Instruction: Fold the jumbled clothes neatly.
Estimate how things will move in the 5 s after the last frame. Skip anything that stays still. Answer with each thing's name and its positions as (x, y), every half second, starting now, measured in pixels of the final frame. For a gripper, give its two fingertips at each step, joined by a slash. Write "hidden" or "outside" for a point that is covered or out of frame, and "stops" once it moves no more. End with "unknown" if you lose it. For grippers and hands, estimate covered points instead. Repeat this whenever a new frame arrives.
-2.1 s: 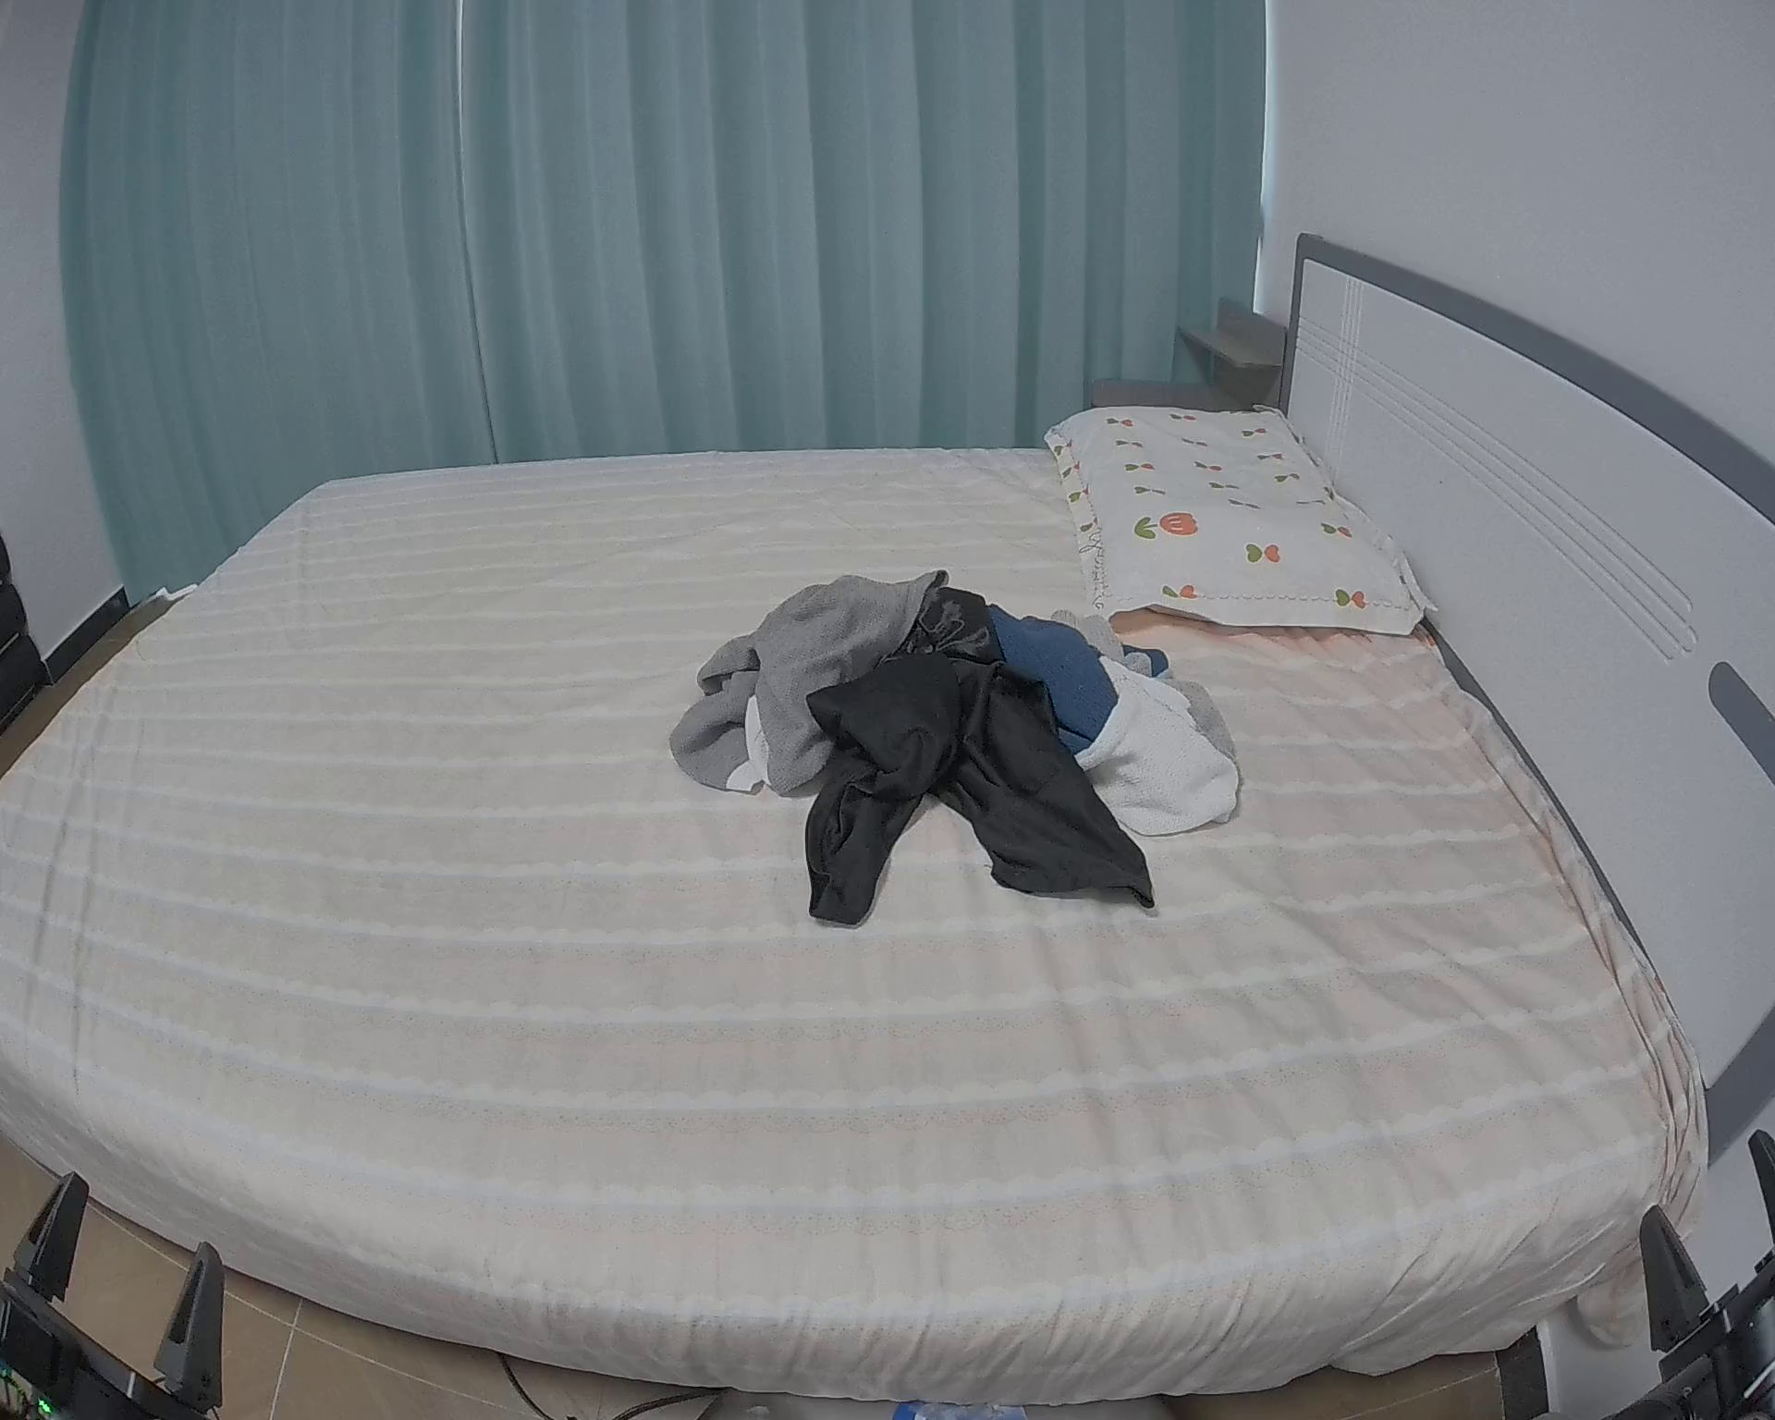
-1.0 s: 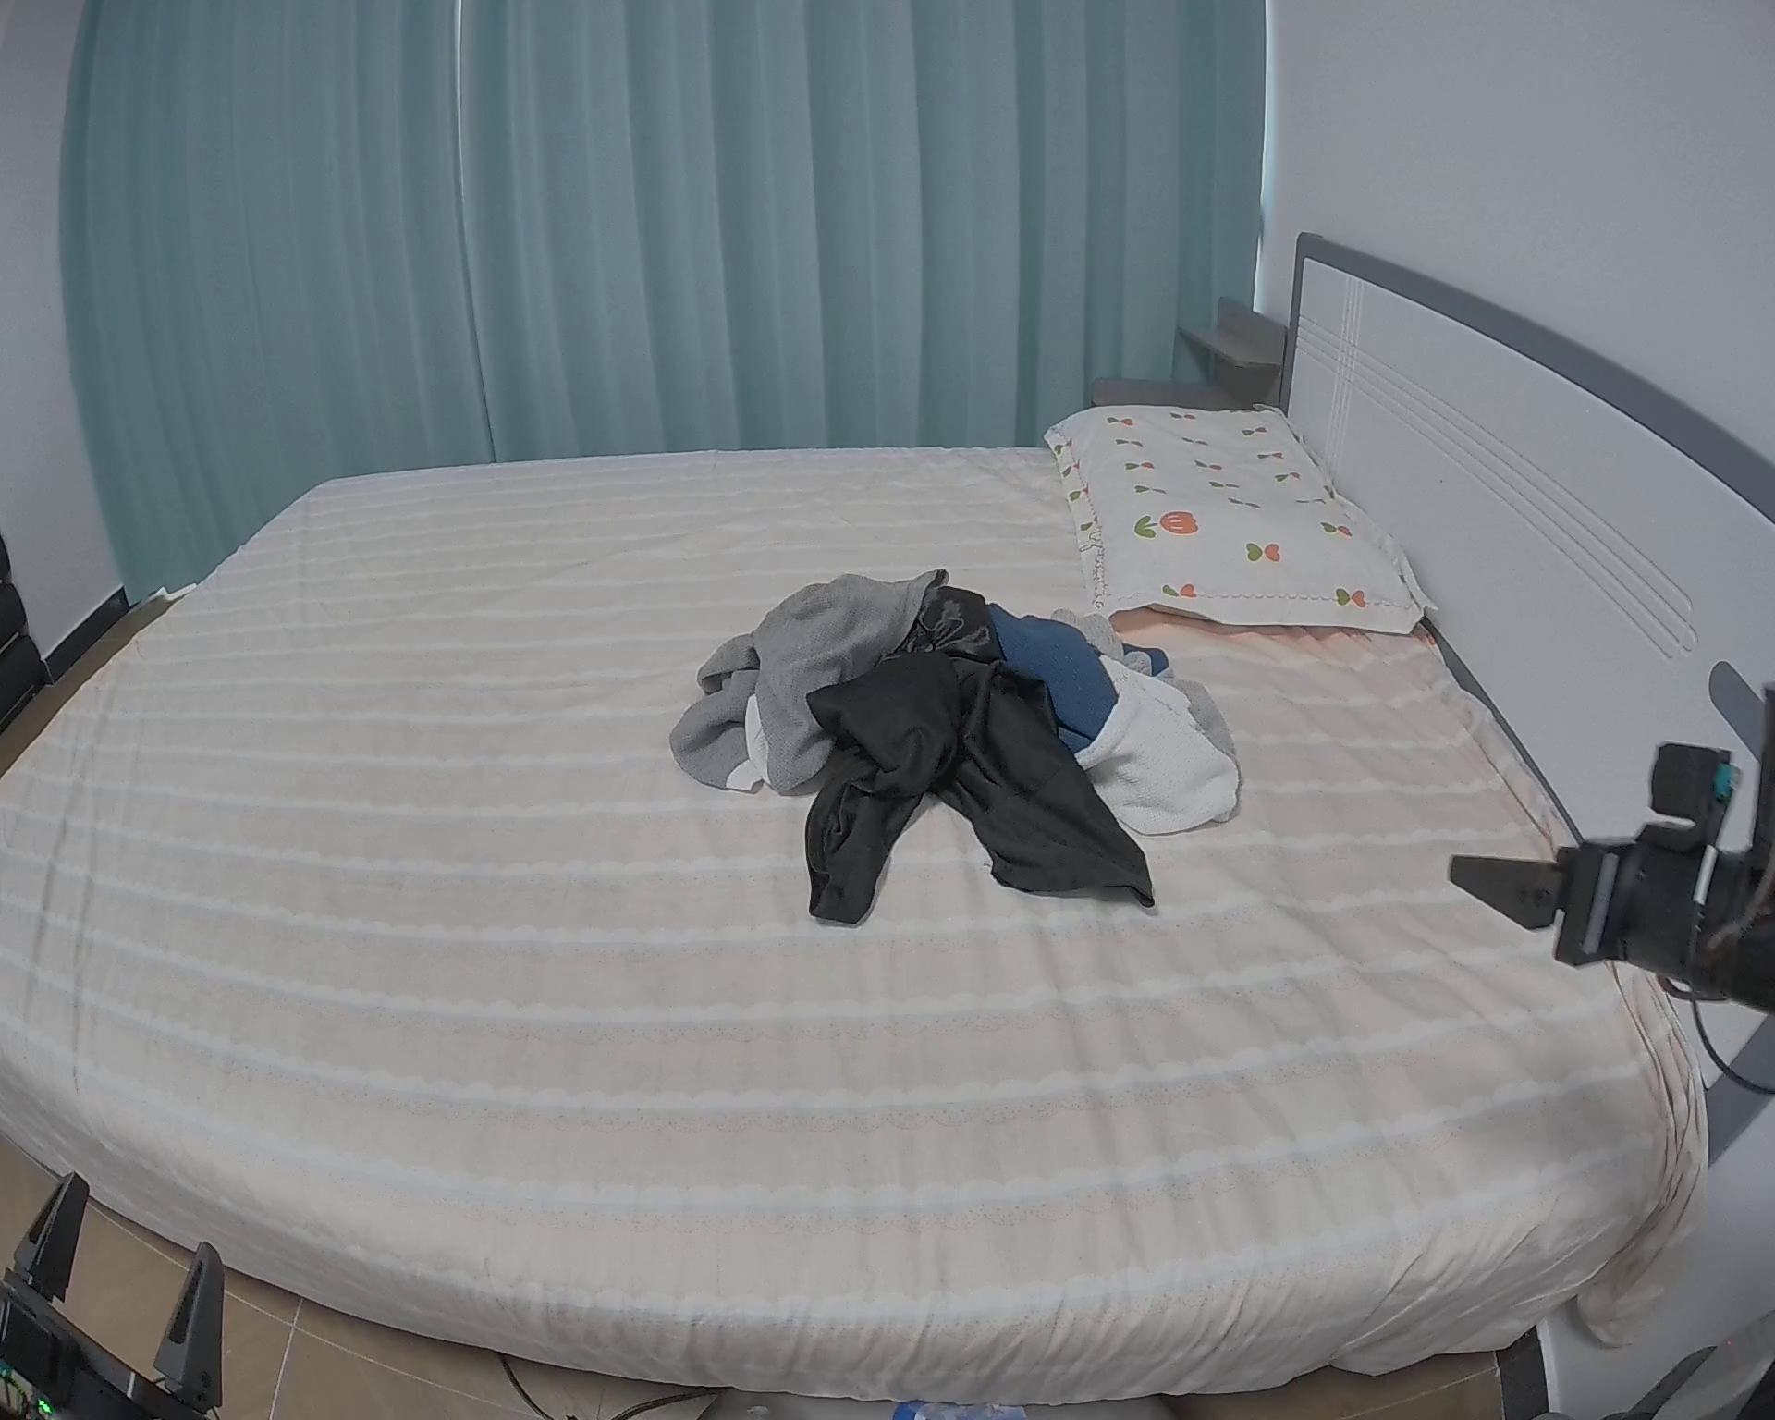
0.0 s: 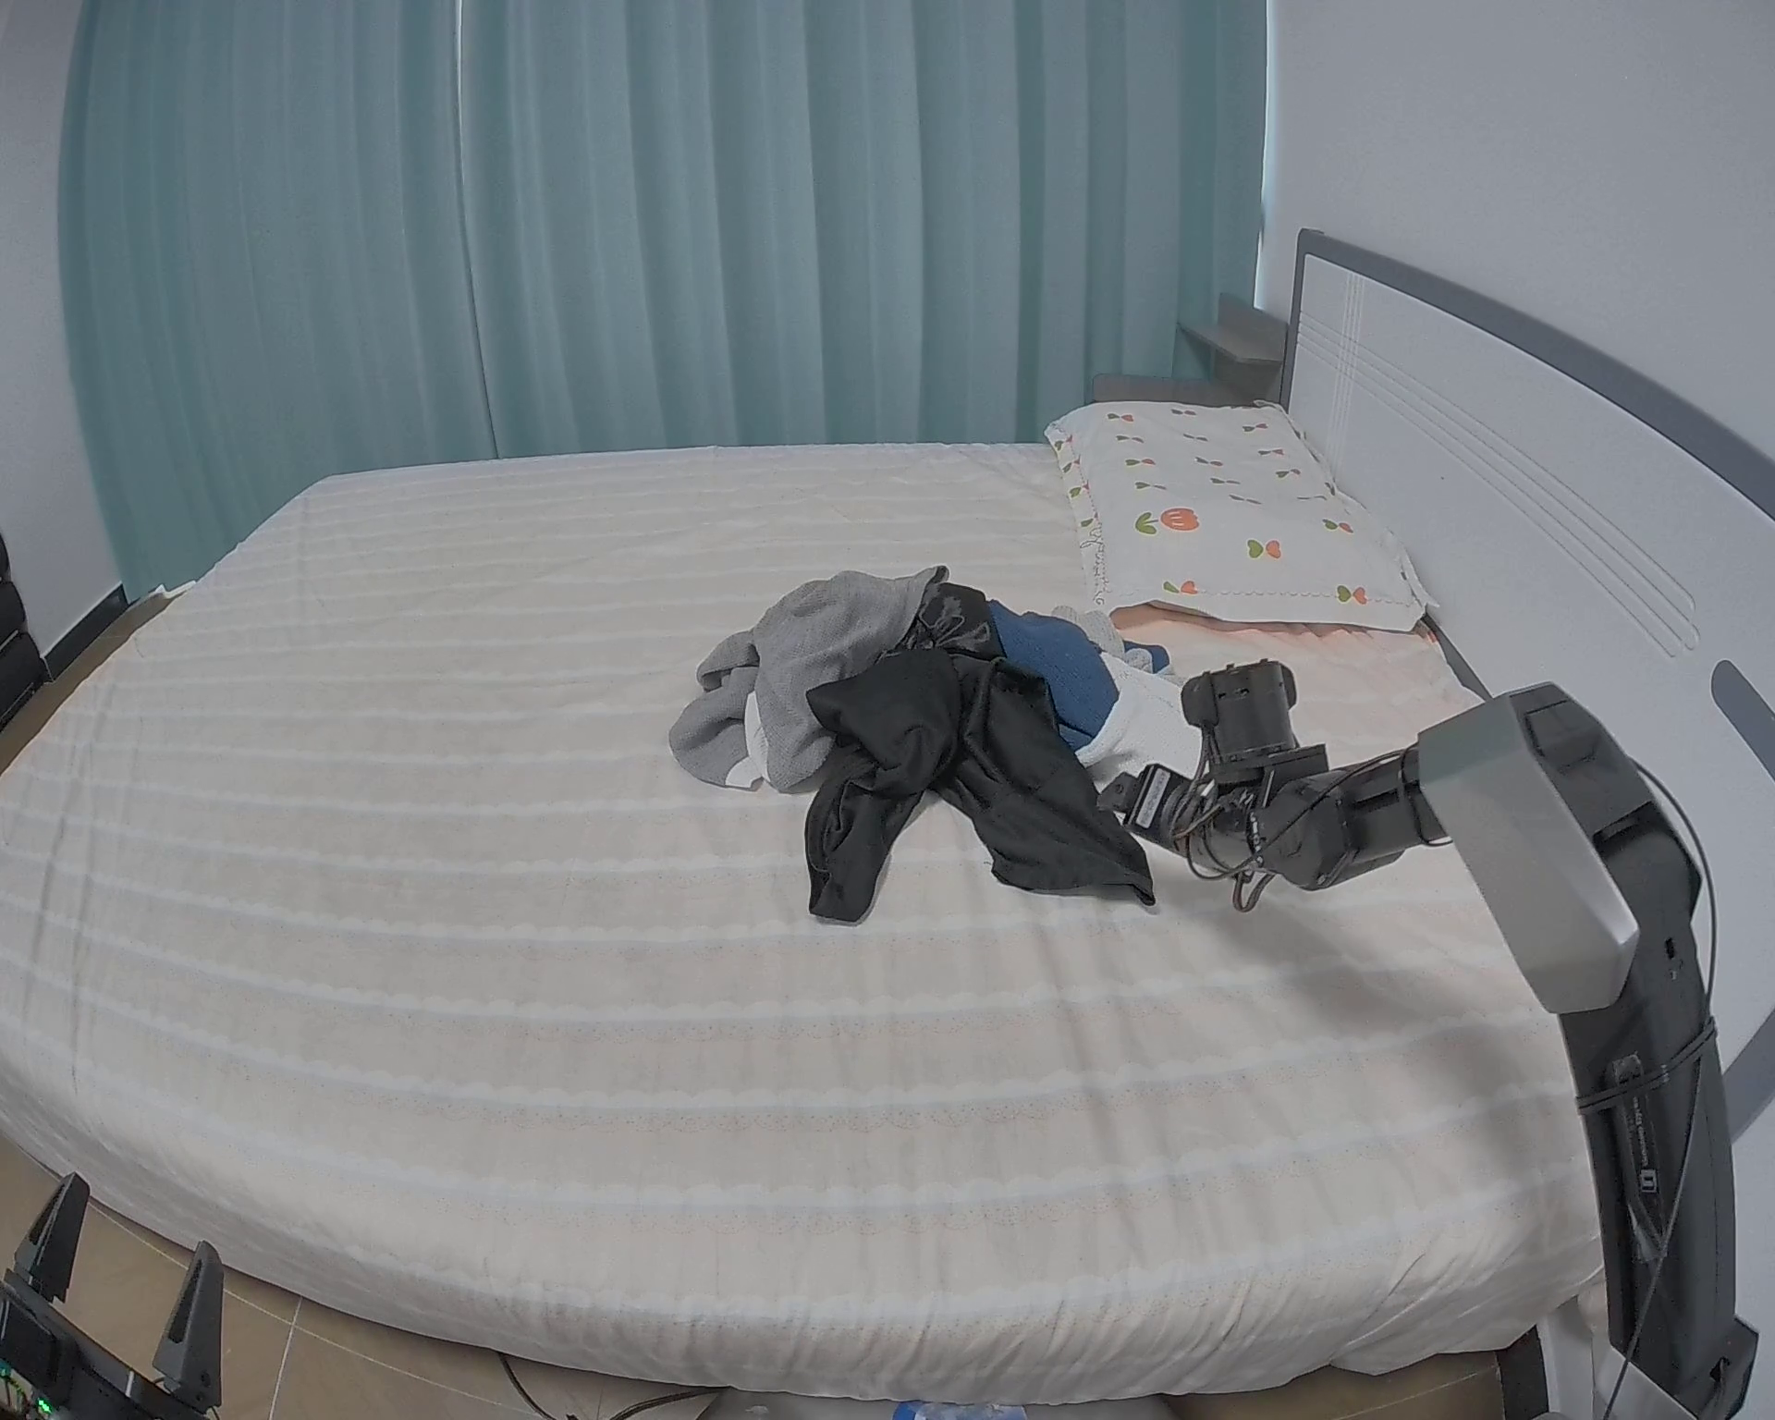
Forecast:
black T-shirt: (960, 771) (960, 771) (961, 769) (962, 766) (985, 785) (1059, 779) (1068, 778) (1077, 777) (1083, 777) (1084, 778) (1073, 828)
robot's left gripper: (85, 1182)/(209, 1249) (85, 1181)/(209, 1249) (85, 1181)/(209, 1249) (85, 1181)/(209, 1249) (55, 1154)/(168, 1216) (25, 902)/(129, 964) (400, 961)/(540, 1023) (636, 1012)/(776, 1045) (763, 979)/(891, 986) (808, 934)/(926, 933) (834, 948)/(842, 947)
robot's right gripper: (1107, 796)/(1203, 843) (1077, 813)/(1165, 867) (1091, 854)/(1101, 860) (1113, 834)/(1119, 840) (1149, 792)/(1156, 799) (1251, 467)/(1254, 479) (1242, 390)/(1245, 404) (1224, 388)/(1227, 401) (1226, 385)/(1229, 399) (1235, 382)/(1238, 396) (1230, 463)/(1234, 475)

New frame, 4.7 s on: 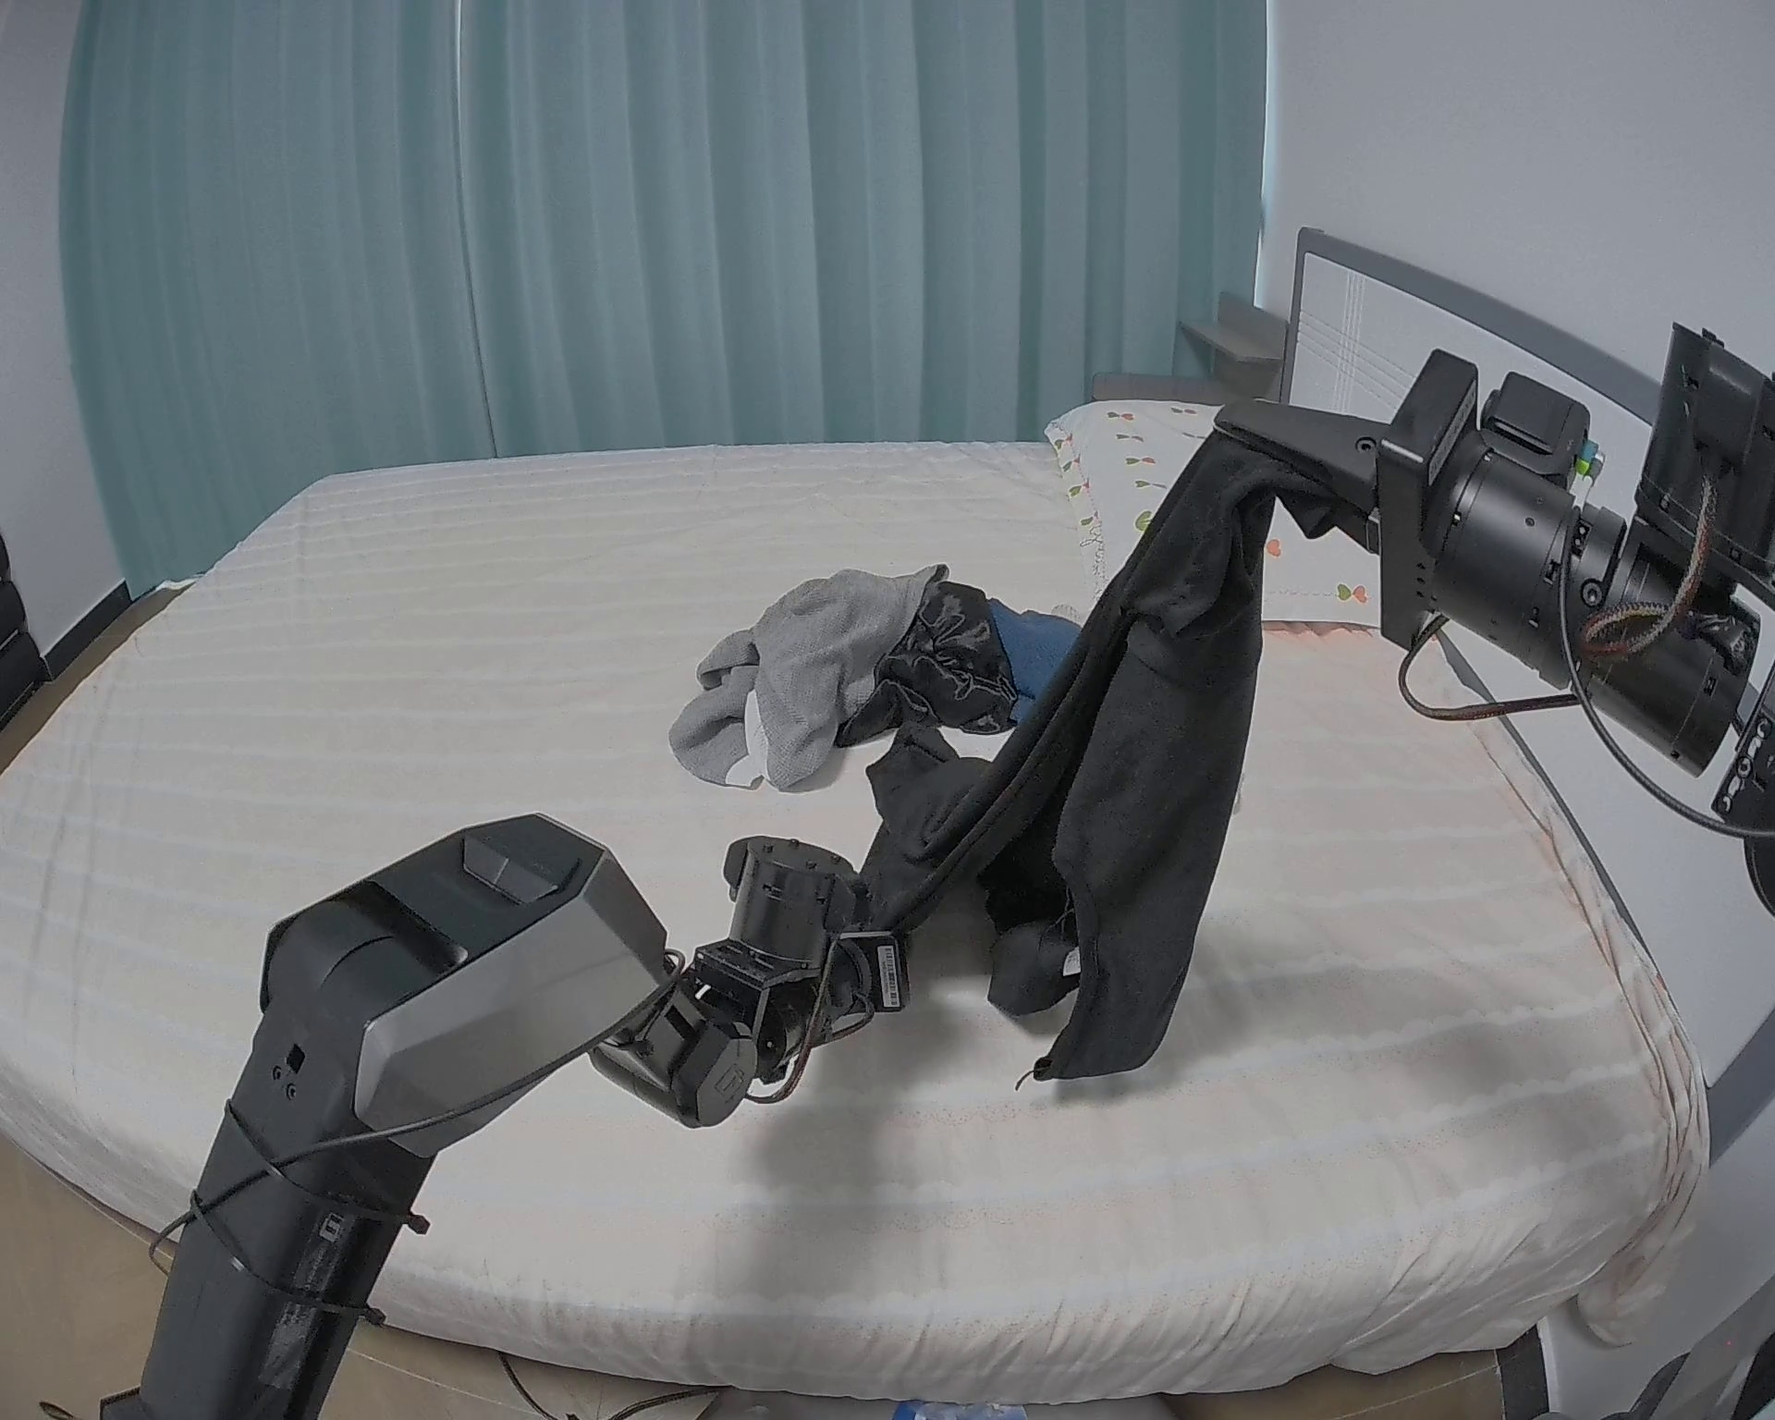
black T-shirt: (1084, 779) (1065, 860) (1022, 875) (976, 907) (985, 949) (967, 933) (986, 923) (1028, 921) (1065, 937) (1086, 950) (1096, 950)
robot's left gripper: (839, 950)/(886, 948) (807, 908)/(814, 906) (691, 683)/(699, 678) (669, 831)/(676, 826) (680, 936)/(687, 931) (673, 946)/(679, 940) (663, 927)/(669, 921) (640, 902)/(646, 895) (625, 881)/(631, 874) (603, 856)/(608, 849) (601, 853)/(606, 846)
robot's right gripper: (1241, 401)/(1244, 415) (1207, 511)/(1211, 523) (1282, 309)/(1285, 322) (1171, 633)/(1176, 643) (1155, 730)/(1160, 739) (1157, 761)/(1163, 771) (1170, 710)/(1175, 719) (1182, 679)/(1187, 688) (1195, 666)/(1199, 676) (1205, 646)/(1209, 656) (1209, 638)/(1213, 648)

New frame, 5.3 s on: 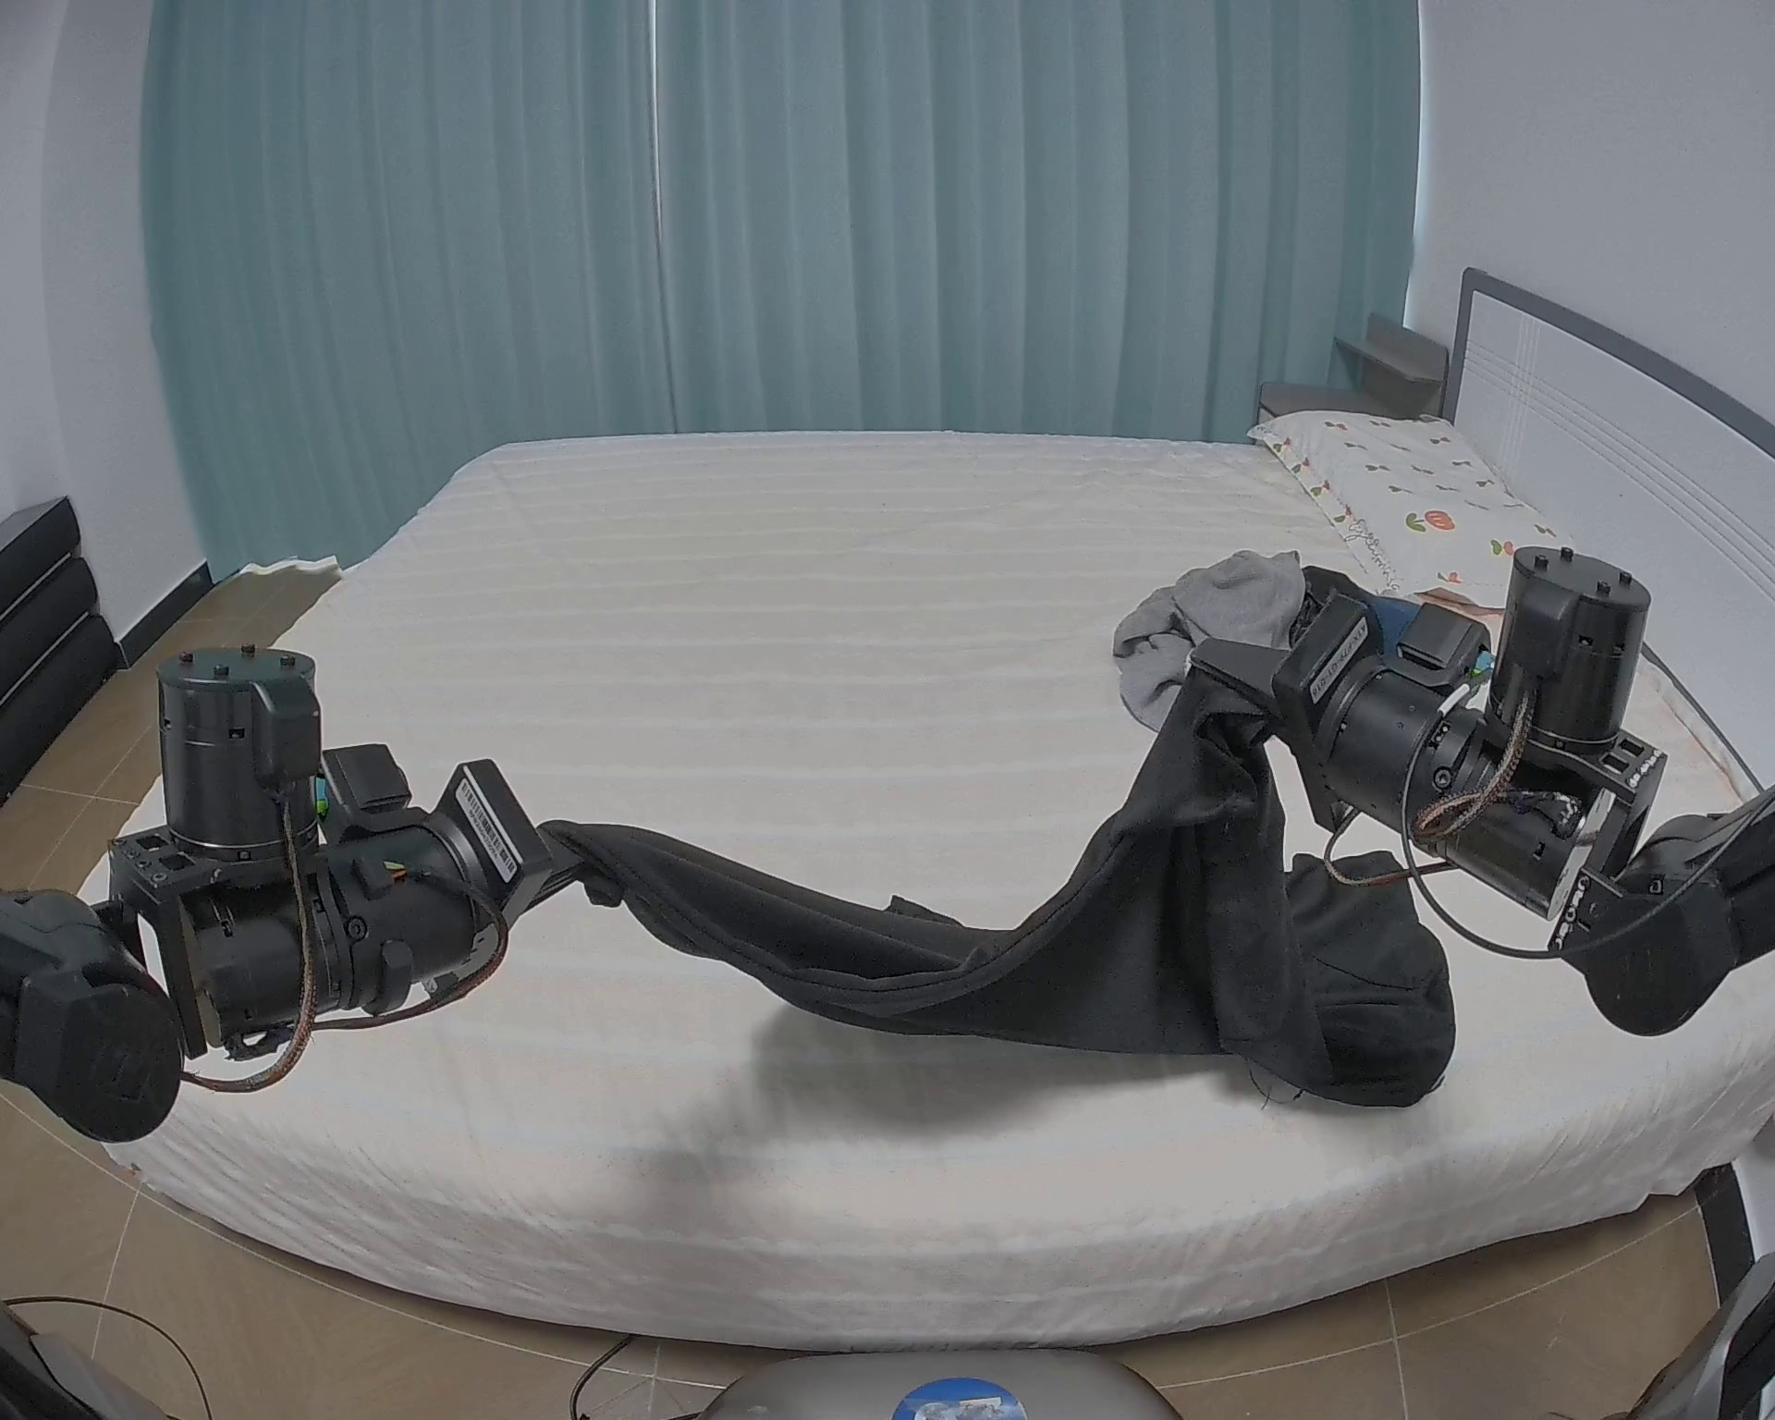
black T-shirt: (1101, 951) (1102, 957) (1103, 962) (1062, 919) (984, 774) (968, 770) (969, 892) (963, 982) (959, 1011) (957, 1032) (957, 1041)
robot's left gripper: (600, 854)/(606, 847) (583, 844)/(588, 837) (594, 915)/(600, 908) (529, 888)/(535, 880) (455, 512)/(460, 500) (565, 558)/(571, 549) (634, 645)/(639, 638) (678, 732)/(683, 726) (650, 808)/(721, 724) (590, 866)/(663, 780) (590, 923)/(666, 836)
robot's right gripper: (1209, 638)/(1213, 648) (1216, 650)/(1221, 660) (1252, 693)/(1257, 703) (1391, 569)/(1394, 581) (1513, 120)/(1515, 134) (1331, 250)/(1336, 260) (1243, 420)/(1248, 428) (1208, 580)/(1214, 587) (1156, 651)/(1233, 725) (1213, 655)/(1284, 728) (1194, 725)/(1266, 795)

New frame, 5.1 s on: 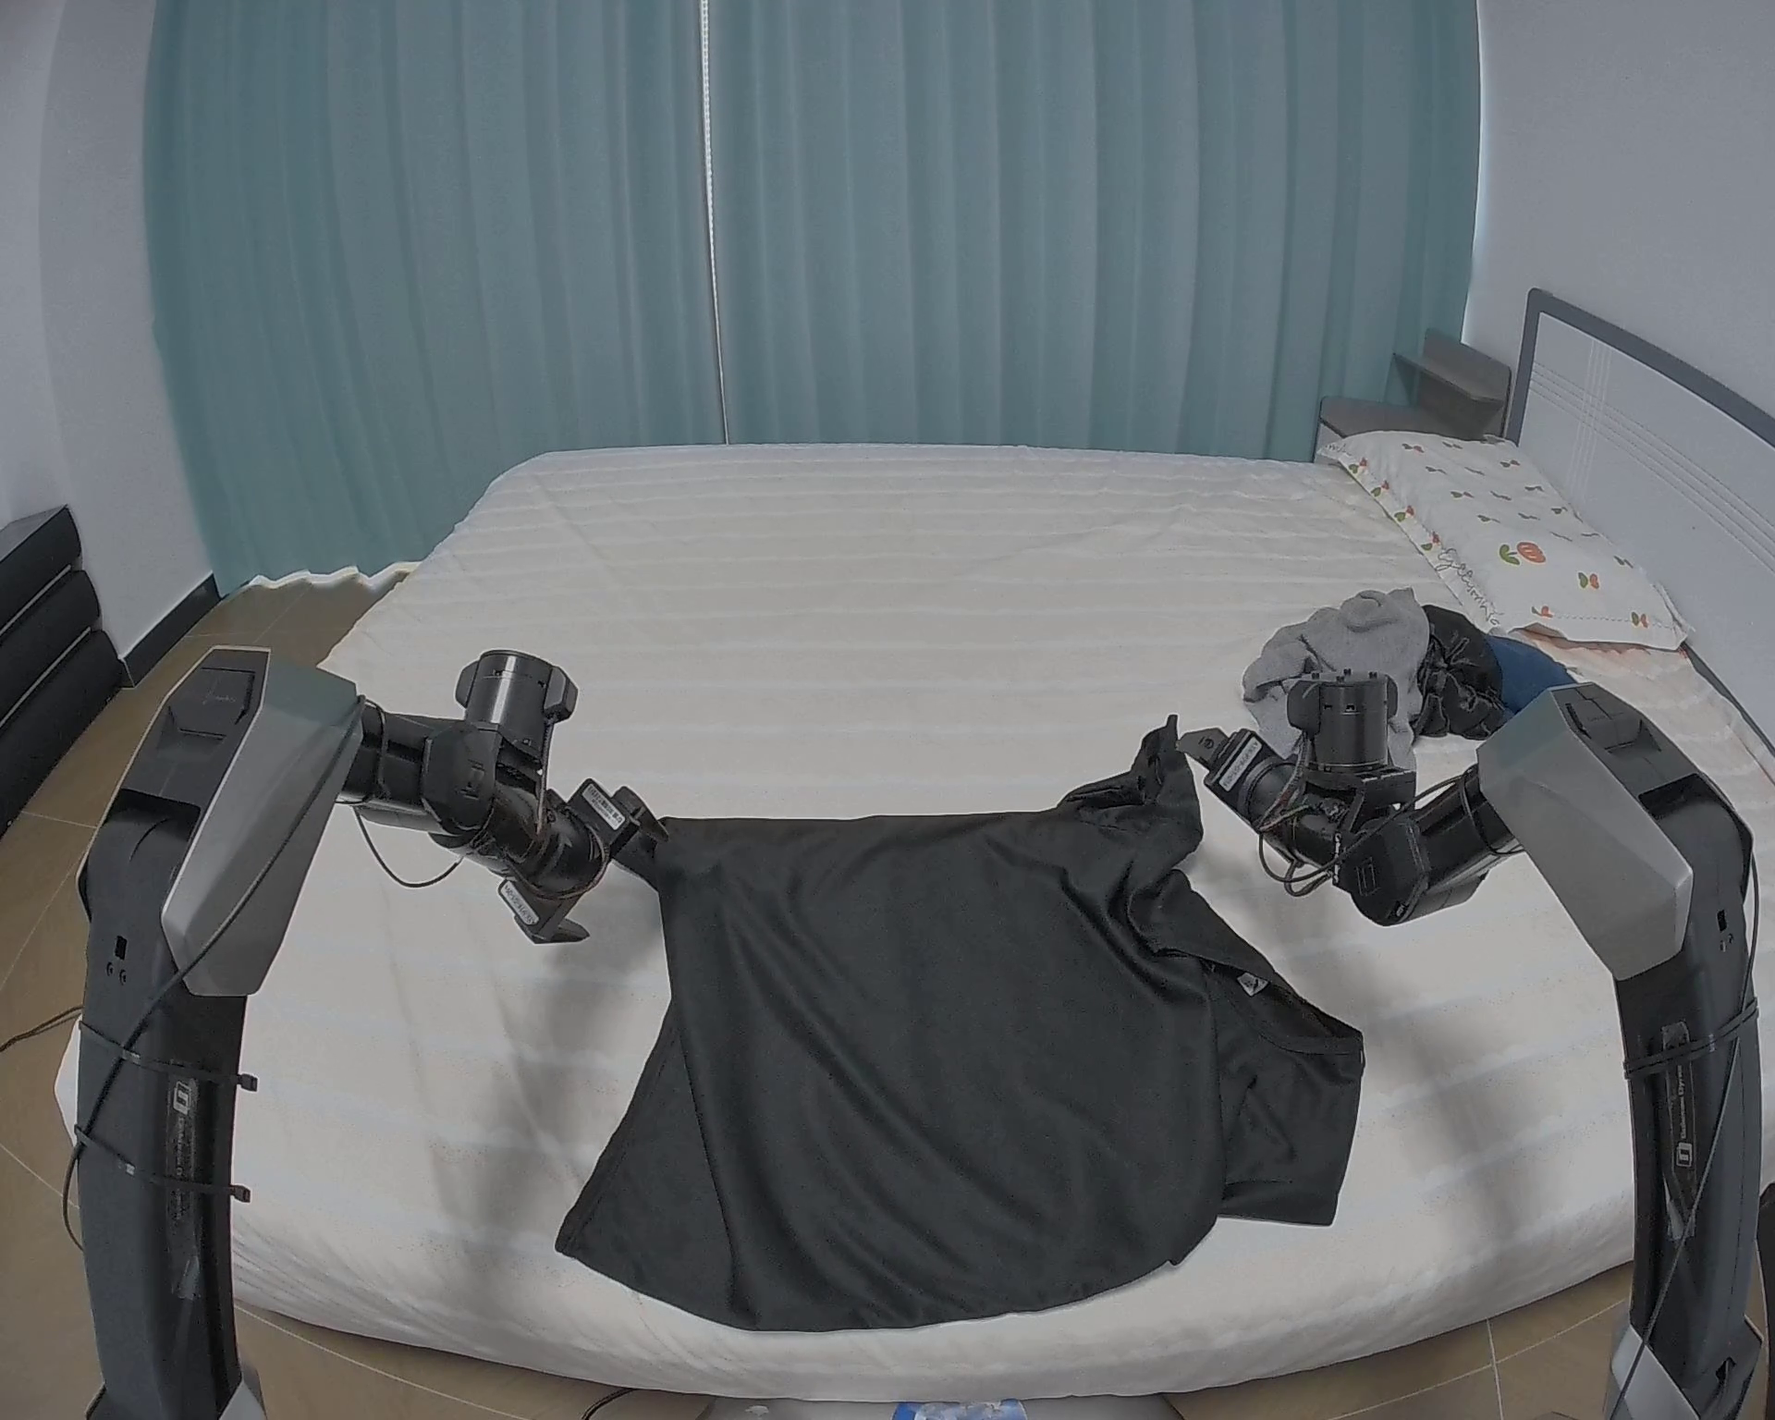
black T-shirt: (957, 1043) (957, 1043) (957, 1043) (960, 1041) (966, 1040) (967, 1021) (966, 991) (965, 960) (931, 957) (879, 968) (879, 968)
robot's left gripper: (586, 936)/(662, 847) (577, 973)/(641, 872) (566, 992)/(623, 883) (559, 1011)/(617, 902) (558, 1026)/(619, 918) (560, 1032)/(623, 924) (568, 1056)/(636, 945) (574, 1084)/(641, 970) (587, 1096)/(657, 982) (562, 1113)/(635, 1002) (491, 1149)/(574, 1061)
robot's right gripper: (1183, 741)/(1257, 809) (1129, 795)/(1219, 851) (1144, 831)/(1170, 846) (1207, 804)/(1212, 807) (1289, 767)/(1293, 771) (1246, 757)/(1320, 824) (1272, 829)/(1342, 904) (1291, 847)/(1348, 938) (1277, 882)/(1335, 972) (1257, 911)/(1319, 998) (1246, 928)/(1310, 1013)

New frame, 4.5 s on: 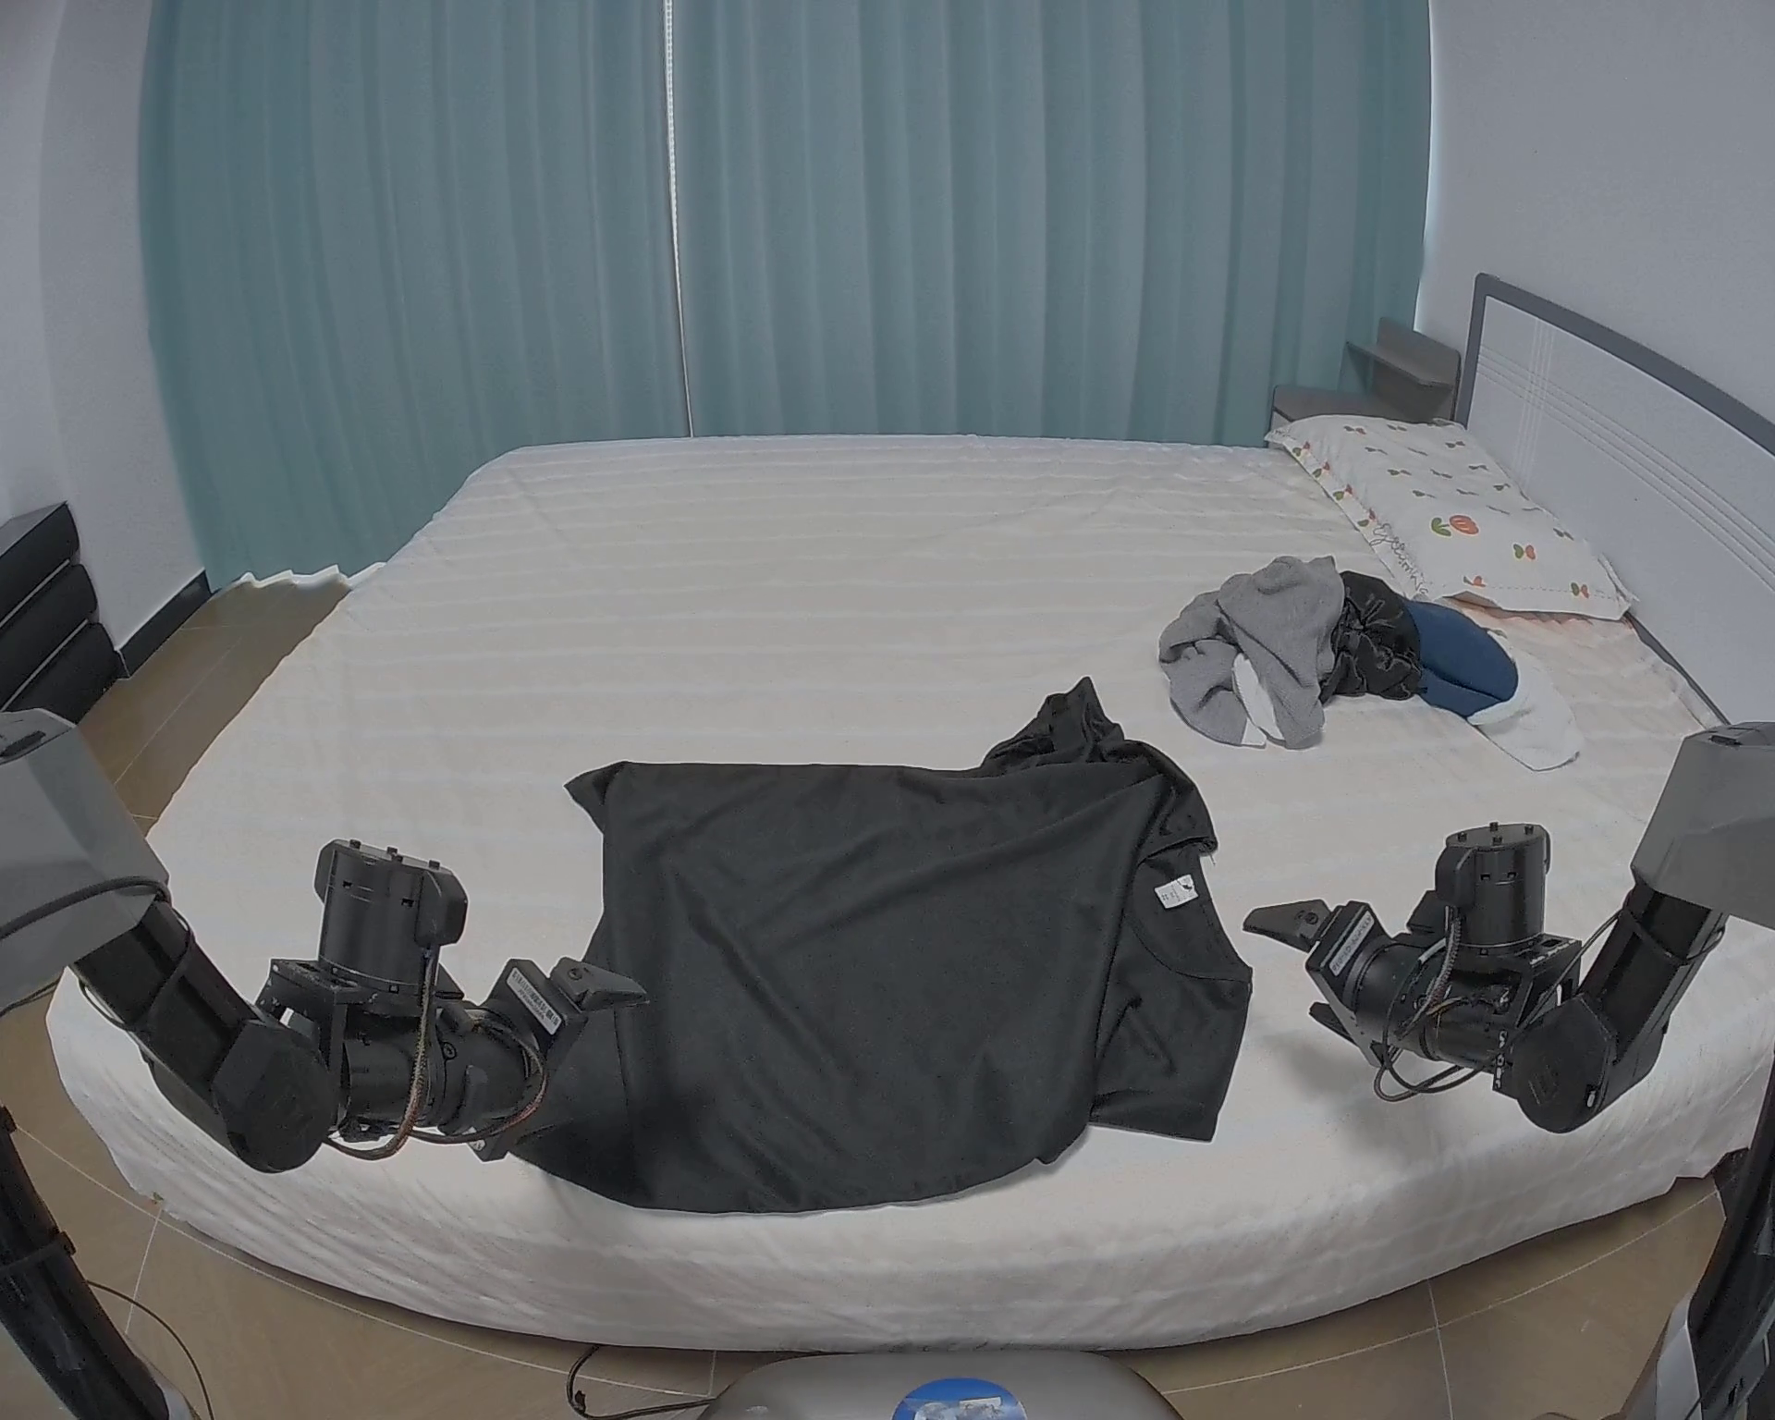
black T-shirt: (879, 968) (879, 968) (879, 968) (879, 968) (879, 968) (877, 939) (874, 918) (871, 892) (862, 883) stops
robot's left gripper: (562, 1113)/(635, 1002) (491, 1149)/(574, 1061) (478, 1161)/(559, 1076) (502, 1119)/(533, 1088) (488, 1074)/(493, 1069) (415, 967)/(419, 961) (389, 912)/(391, 905) (395, 895)/(397, 889) (401, 908)/(403, 901) (403, 919)/(405, 913) (406, 934)/(408, 928)
robot's right gripper: (1257, 911)/(1319, 998) (1246, 928)/(1310, 1013) (1244, 931)/(1308, 1015) (1240, 936)/(1305, 1019) (1213, 959)/(1282, 1036) (1183, 998)/(1234, 1040) (1225, 925)/(1229, 929) (1213, 788)/(1217, 792) (1167, 743)/(1193, 773) (1169, 772)/(1235, 849) (1098, 906)/(1175, 978)

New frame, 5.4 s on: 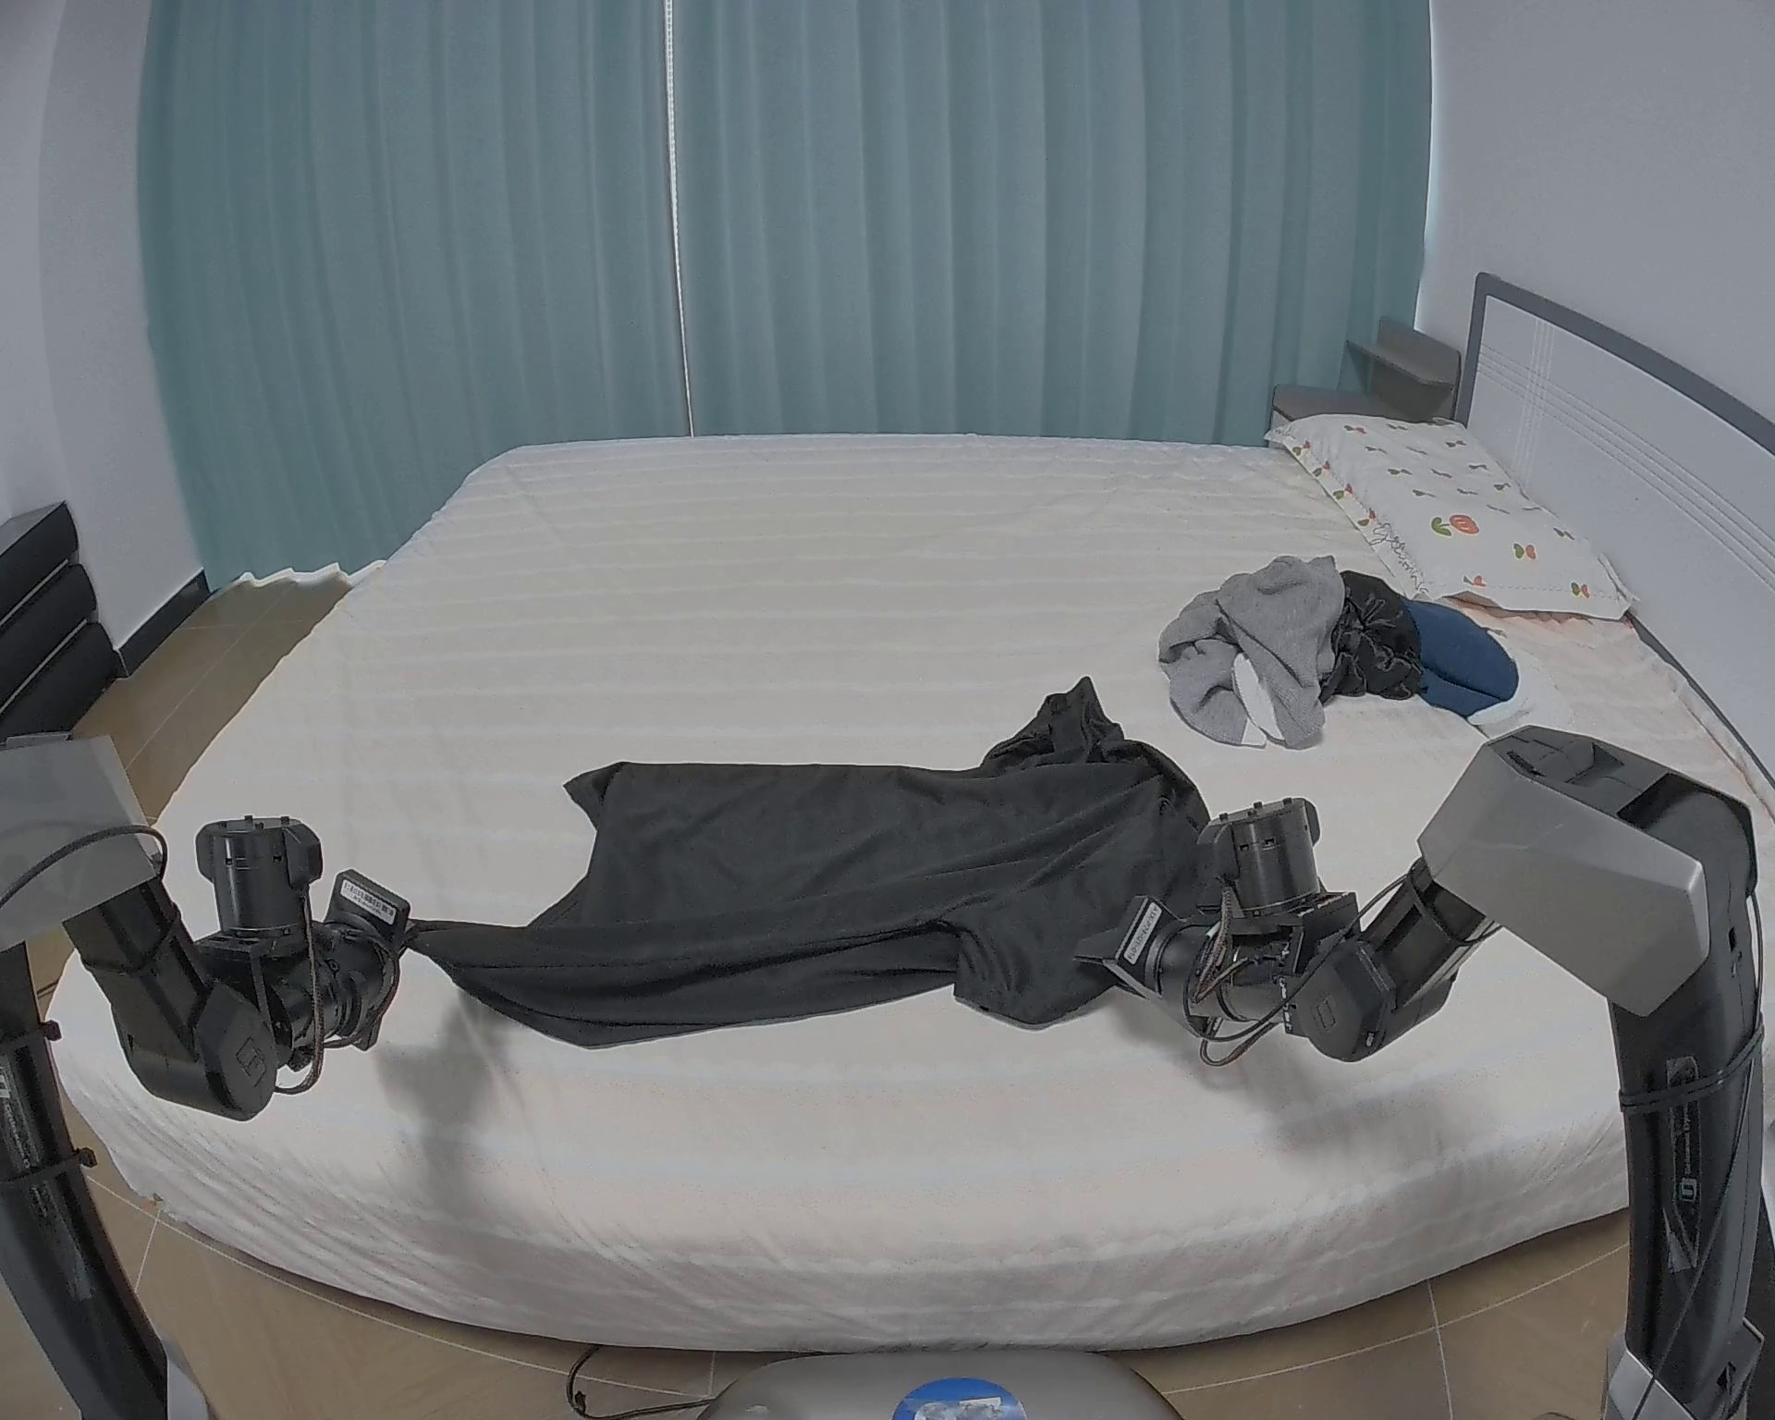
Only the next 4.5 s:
black T-shirt: (860, 882) (868, 885) (893, 943) (901, 976) (902, 996) (906, 1002) (919, 1003) (928, 1022) (931, 1075) (932, 1098)
robot's left gripper: (406, 936)/(409, 929) (414, 961)/(416, 955) (424, 1058)/(428, 1053) (438, 1139)/(444, 1136) (418, 1178)/(498, 1142) (409, 1146)/(513, 1083) (410, 1128)/(510, 1058) (421, 1112)/(512, 1030) (423, 1105)/(513, 1021) (465, 1012)/(546, 917)
robot's right gripper: (1093, 941)/(1114, 957) (1171, 967)/(1175, 971) (1298, 1069)/(1302, 1072) (1327, 1176)/(1332, 1177) (1282, 1180)/(1352, 1194) (1239, 1056)/(1327, 1108) (1233, 1017)/(1312, 1082) (1232, 1006)/(1308, 1077) (1228, 997)/(1304, 1069) (1228, 992)/(1302, 1066)

